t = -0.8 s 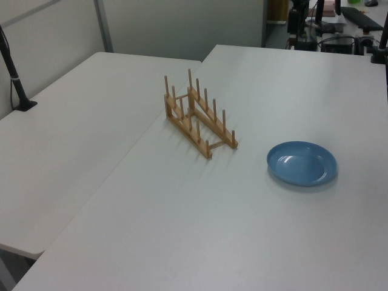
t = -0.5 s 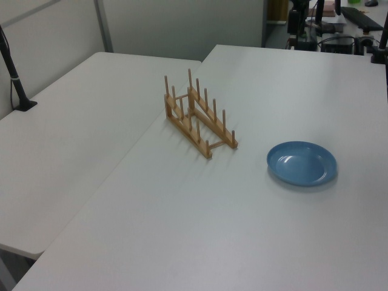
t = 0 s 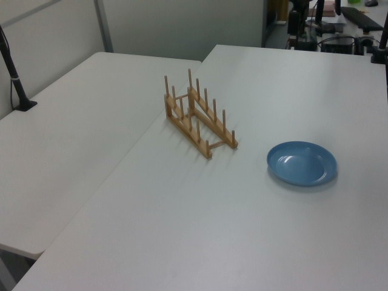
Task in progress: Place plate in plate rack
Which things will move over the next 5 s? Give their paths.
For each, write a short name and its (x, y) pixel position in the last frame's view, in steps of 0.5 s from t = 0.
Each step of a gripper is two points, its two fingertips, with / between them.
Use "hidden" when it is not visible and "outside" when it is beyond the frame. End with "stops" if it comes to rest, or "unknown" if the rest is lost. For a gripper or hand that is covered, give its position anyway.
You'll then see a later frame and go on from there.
blue plate: (302, 164) (302, 164) (302, 164) (302, 164) (302, 164) (302, 164) (288, 152) (268, 132) (228, 89) (200, 60) (192, 56)
gripper: (300, 33)/(293, 46) (297, 41)/(295, 54) (293, 74)/(296, 87) (291, 113)/(295, 125) (291, 135)/(295, 143) (292, 143)/(293, 145) (289, 141)/(289, 142) (265, 107)/(265, 108) (235, 65)/(235, 66) (216, 35)/(215, 36) (214, 34)/(213, 35)

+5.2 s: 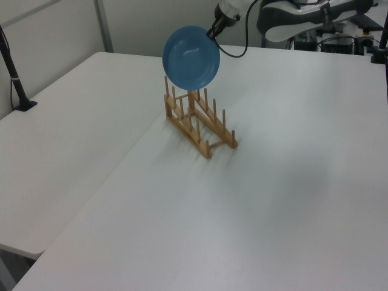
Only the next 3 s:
blue plate: (191, 58) (193, 74) (196, 87) (198, 94) stops
gripper: (212, 37)/(212, 38) (211, 50)/(210, 51) (213, 60)/(212, 62) (217, 55)/(209, 69) (219, 51)/(207, 69) (241, 53)/(226, 67) (283, 43)/(276, 56)

